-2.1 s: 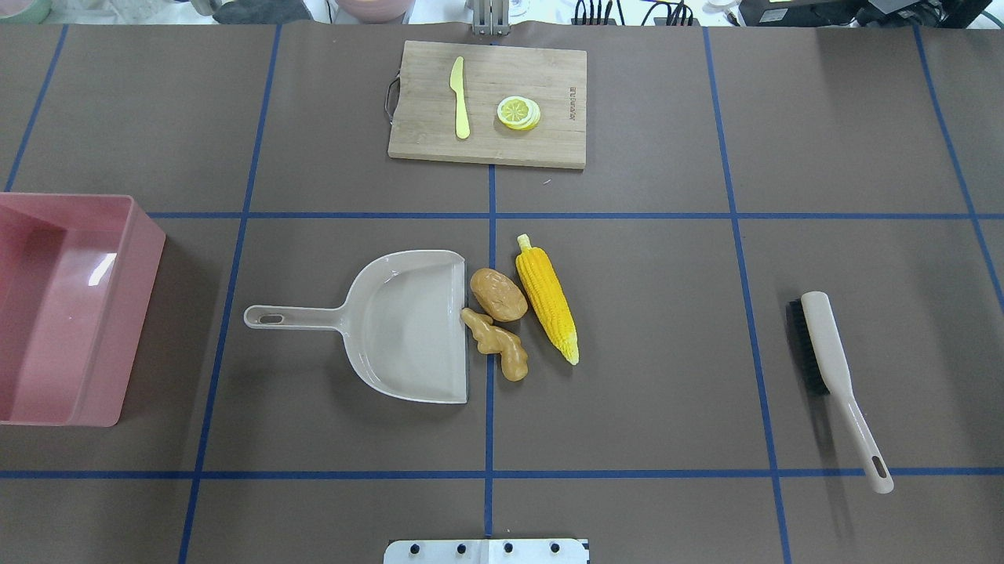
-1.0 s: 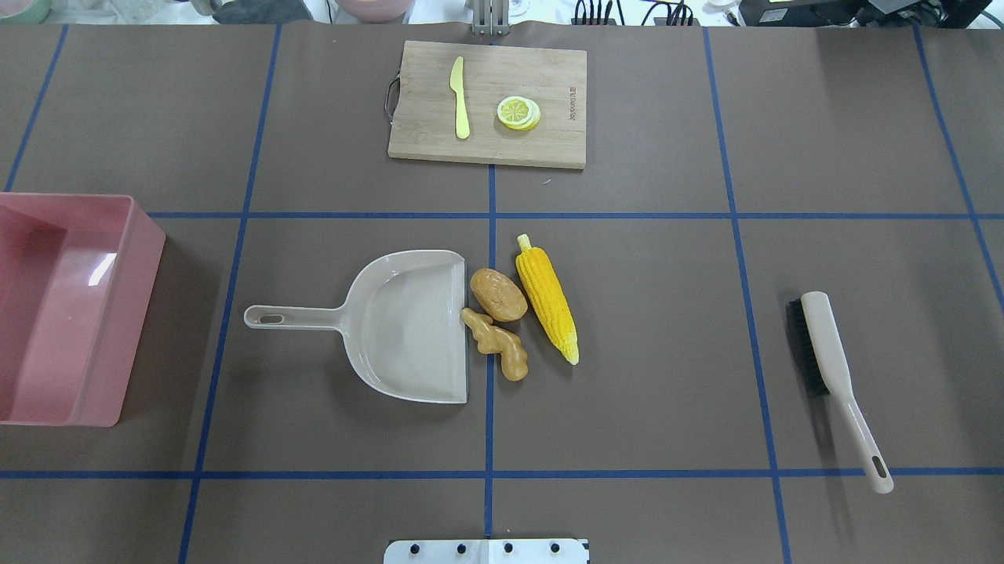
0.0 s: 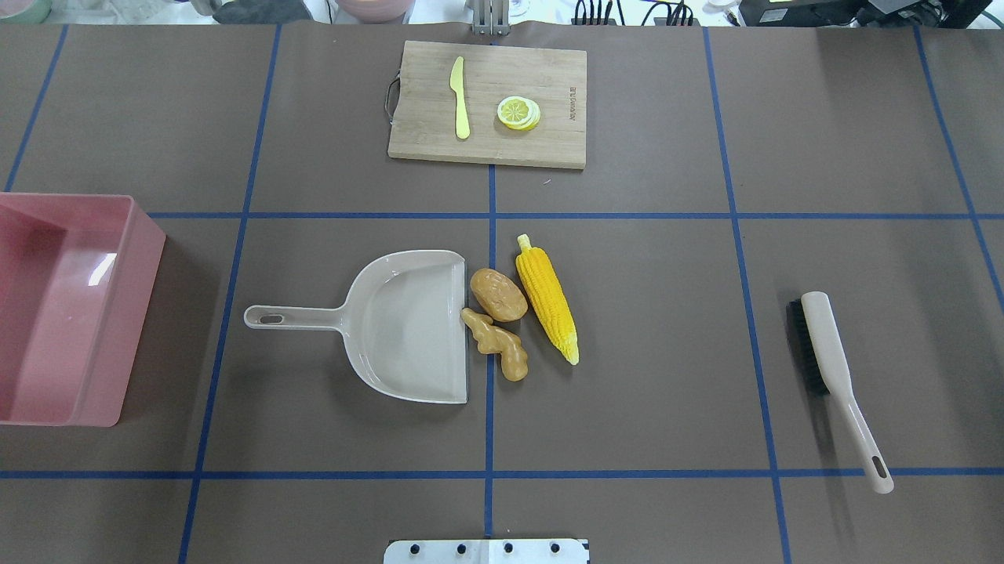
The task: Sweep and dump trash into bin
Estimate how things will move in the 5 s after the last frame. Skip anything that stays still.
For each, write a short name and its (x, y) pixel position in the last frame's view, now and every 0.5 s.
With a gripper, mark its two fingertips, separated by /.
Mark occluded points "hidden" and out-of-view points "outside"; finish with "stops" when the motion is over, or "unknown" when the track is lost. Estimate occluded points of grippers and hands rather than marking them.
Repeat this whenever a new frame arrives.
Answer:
robot's left gripper: outside outside outside/(21, 314) (96, 300)/(113, 354) (134, 288)/(138, 352) (135, 267)/(142, 333) (195, 289)/(193, 356) (258, 297)/(251, 360) (281, 277)/(279, 336) (296, 282)/(295, 341) (303, 292)/(302, 350)
robot's right gripper: outside outside (914, 258)/(974, 258) (838, 330)/(899, 325) (819, 388)/(880, 384) (812, 427)/(873, 420) (824, 437)/(885, 430) (822, 430)/(873, 424) (813, 432)/(857, 426) (820, 439)/(853, 434) (825, 440)/(842, 438)

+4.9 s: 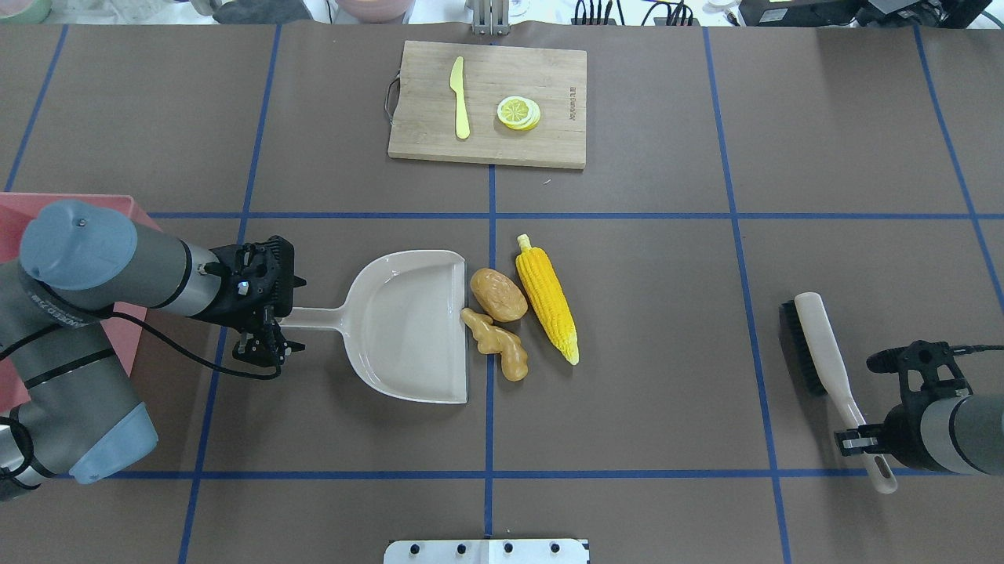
white hand brush with black bristles: (833, 378) (818, 357) (775, 319) (720, 296) (671, 299) (623, 303) (604, 326) (584, 328) (569, 334) (553, 340) (538, 345)
yellow corn cob: (547, 299) (547, 299) (547, 299) (547, 299) (547, 299) (547, 299) (547, 299) (544, 299) (532, 301) (520, 303) (506, 304)
brown potato: (497, 295) (497, 295) (497, 295) (497, 295) (497, 295) (497, 295) (497, 295) (497, 295) (490, 295) (483, 295) (472, 295)
ginger root: (497, 343) (497, 343) (497, 343) (497, 343) (497, 343) (497, 343) (497, 343) (497, 343) (490, 347) (483, 350) (474, 354)
robot's left gripper: (301, 287)/(300, 346) (305, 298)/(303, 356) (308, 305)/(307, 362) (309, 309)/(307, 367) (308, 309)/(306, 367) (308, 312)/(307, 369) (312, 311)/(310, 368) stops
robot's right gripper: (827, 439)/(844, 437) (823, 427)/(839, 425) (766, 382)/(783, 379) (706, 335)/(723, 333) (651, 334)/(669, 331) (613, 360)/(630, 358) (595, 384)/(612, 382) (571, 383)/(588, 381) (556, 383)/(573, 382) (541, 399)/(558, 398) (515, 404)/(533, 404)

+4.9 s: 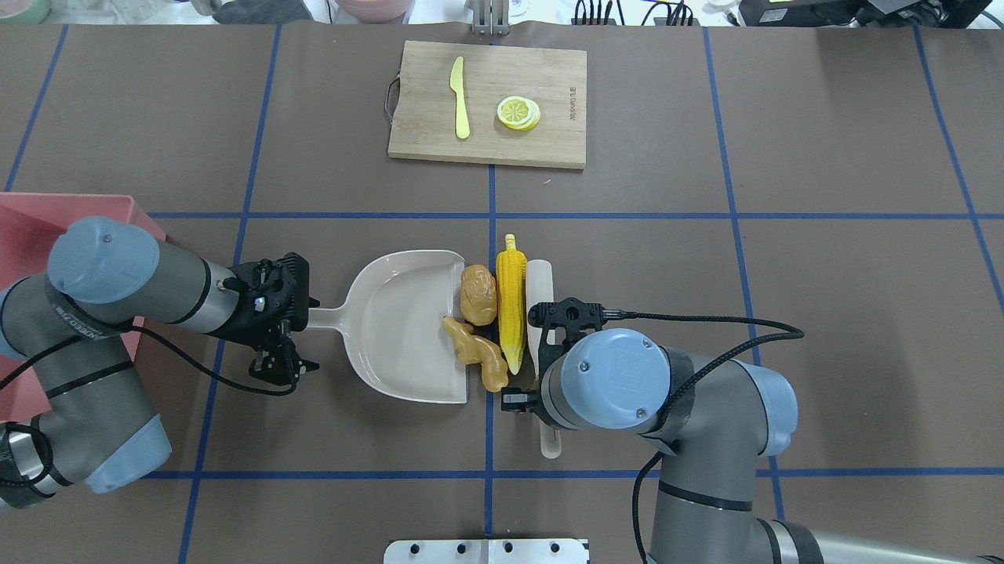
white hand brush with black bristles: (543, 345) (526, 346) (507, 345) (477, 338) (453, 331) (439, 327) (439, 326) (456, 328) (475, 323) (493, 310) (506, 307)
yellow corn cob: (511, 304) (492, 304) (474, 302) (449, 295) (428, 292) (416, 291) (414, 290) (420, 292) stops
brown potato: (479, 295) (458, 296) (438, 294) (404, 297) (388, 297) (383, 295) stops
ginger root: (479, 352) (465, 356) (449, 362) (411, 362) (390, 355) stops
robot's left gripper: (315, 308)/(314, 365) (315, 308)/(314, 366) (315, 308)/(314, 365) (312, 309)/(310, 367) (309, 310)/(307, 367) (306, 311)/(305, 369) (305, 312)/(305, 369) (304, 313)/(304, 370) (303, 315)/(303, 372) (297, 317)/(297, 374) (293, 321)/(293, 372)
robot's right gripper: (522, 402)/(540, 402) (501, 404)/(518, 404) (479, 399)/(497, 399) (451, 392)/(469, 392) (420, 384)/(438, 386) (406, 381)/(424, 382) (406, 379)/(424, 381) (425, 381)/(443, 383) (446, 380)/(463, 381) (469, 365)/(486, 365) (491, 359)/(508, 358)

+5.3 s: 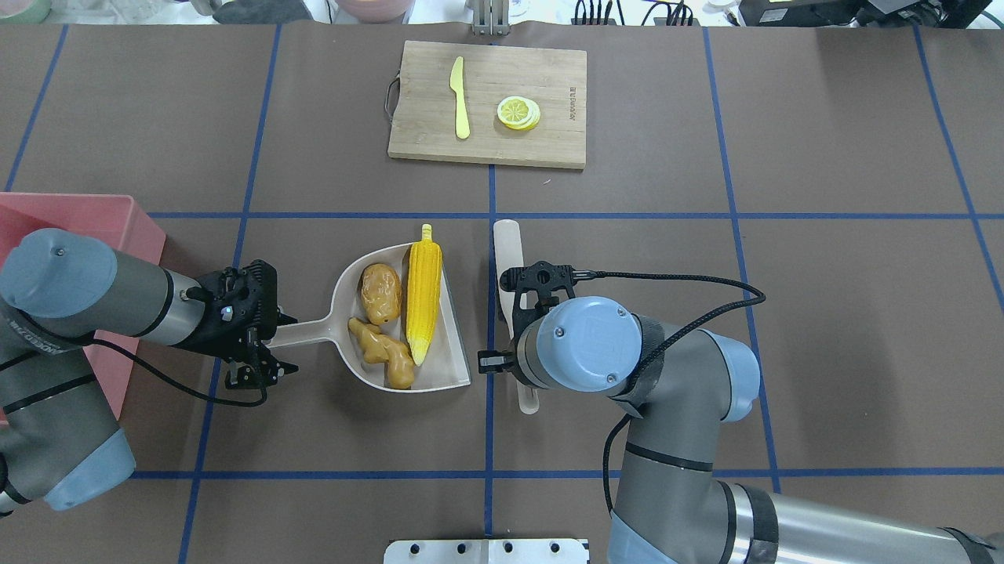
white hand brush with black bristles: (515, 306) (539, 301) (550, 300) (564, 306) (580, 326) (591, 350) (573, 376) (543, 383) (524, 373) (506, 363) (491, 359)
yellow corn cob: (424, 295) (422, 296) (460, 340) (491, 359) (493, 360) (492, 360) (491, 360) (473, 360) (458, 357) (449, 353) (447, 352)
brown potato: (381, 293) (380, 296) (407, 316) (418, 320) (418, 320) (420, 321) (419, 321) (419, 321) (417, 321) (413, 323) (410, 324)
robot's right gripper: (497, 359)/(515, 358) (526, 357)/(543, 355) (544, 357)/(562, 354) (552, 363)/(570, 359) (579, 384)/(597, 380) (586, 410)/(604, 408) (562, 441)/(580, 440) (520, 440)/(538, 440) (501, 431)/(519, 431) (483, 419)/(501, 420) (464, 414)/(483, 415)

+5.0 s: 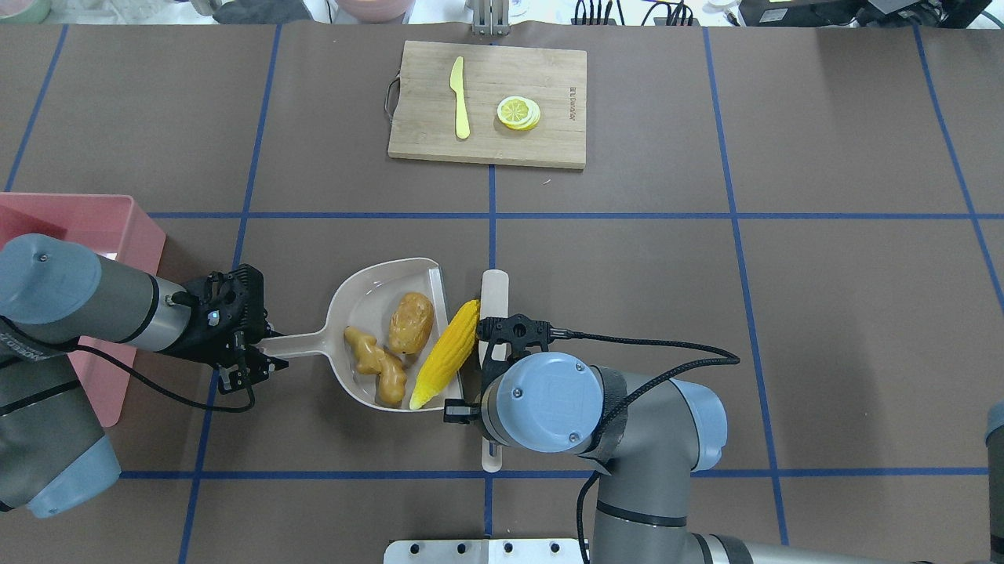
white dustpan: (372, 335) (376, 335) (380, 334) (383, 335) (386, 337) (392, 339) (401, 341) (407, 341) (414, 340) (429, 336) (351, 301)
white hand brush with black bristles: (491, 359) (483, 359) (473, 357) (464, 356) (455, 355) (455, 352) (465, 350) (476, 346) (515, 346) (571, 349) (651, 326)
yellow corn cob: (447, 352) (439, 352) (431, 352) (427, 351) (424, 350) (426, 349) (437, 345) (445, 343) (458, 339) (474, 334) (396, 296)
brown potato: (409, 324) (414, 323) (410, 320) (404, 316) (398, 311) (400, 310) (397, 312) (401, 311) (412, 307) (426, 302) (343, 269)
ginger root: (378, 363) (381, 362) (384, 361) (384, 362) (384, 364) (386, 366) (399, 372) (404, 373) (417, 371) (431, 370) (357, 339)
robot's left gripper: (284, 343)/(285, 364) (287, 341)/(288, 362) (293, 339)/(293, 360) (294, 338)/(295, 360) (298, 340)/(298, 362) (305, 341)/(304, 363) (315, 340)/(315, 362) (320, 339)/(320, 361) (325, 337)/(325, 360) (336, 336)/(336, 359) (304, 322)/(305, 346)
robot's right gripper: (465, 414)/(483, 415) (454, 414)/(472, 415) (442, 412)/(460, 414) (435, 411)/(453, 413) (419, 409)/(438, 411) (419, 406)/(438, 409) (432, 403)/(450, 406) (450, 398)/(468, 401) (484, 406)/(504, 409) (540, 415)/(562, 419) (624, 401)/(647, 405)

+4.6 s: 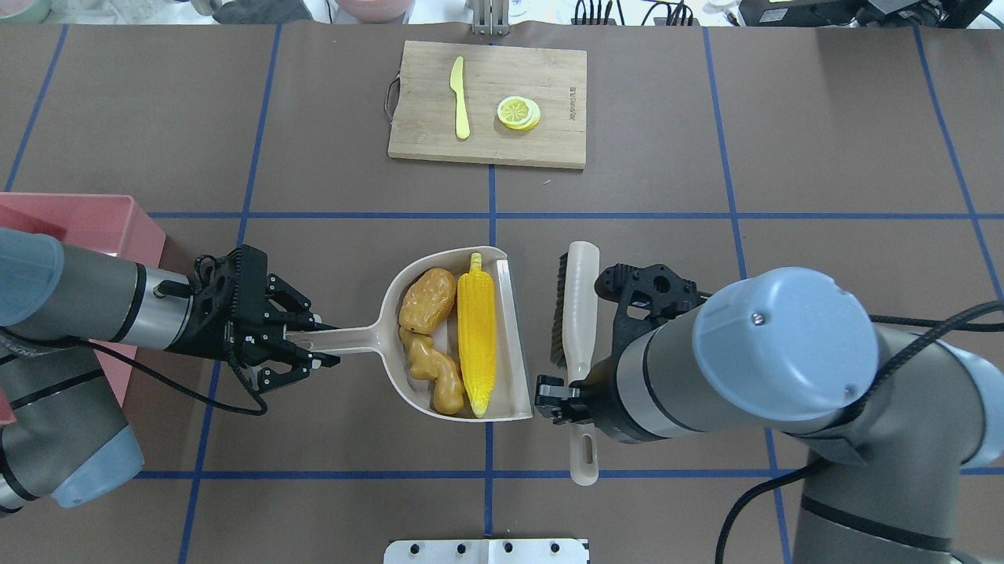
white dustpan: (431, 335) (337, 295) (243, 255) (153, 258) (64, 274) (0, 290) (0, 307) (0, 332) (0, 346) (0, 351) (0, 341)
white hand brush with black bristles: (579, 349) (664, 322) (749, 294) (790, 286) (820, 283) (840, 279) (836, 276) (830, 282) (824, 282) stops
yellow corn cob: (477, 334) (381, 290) (286, 246) (182, 253) (76, 275) (2, 294) (9, 309) (91, 300) (113, 294) stops
brown potato: (428, 301) (328, 264) (227, 227) hidden hidden hidden hidden hidden hidden hidden (69, 310)
ginger root: (433, 370) (344, 334) (255, 298) hidden hidden hidden (3, 368) (8, 373) (3, 386) (0, 394) (24, 364)
robot's left gripper: (337, 335)/(337, 359) (291, 317)/(292, 341) (155, 288)/(159, 312) outside outside outside outside outside outside outside outside
robot's right gripper: (550, 414)/(572, 418) (642, 396)/(665, 400) (745, 368)/(769, 367) (823, 368)/(846, 363) (837, 359)/(857, 354) (837, 339)/(855, 337) (827, 335)/(844, 334) (821, 340)/(838, 339) (817, 341)/(833, 340) (811, 339)/(827, 339) (796, 337)/(845, 337)

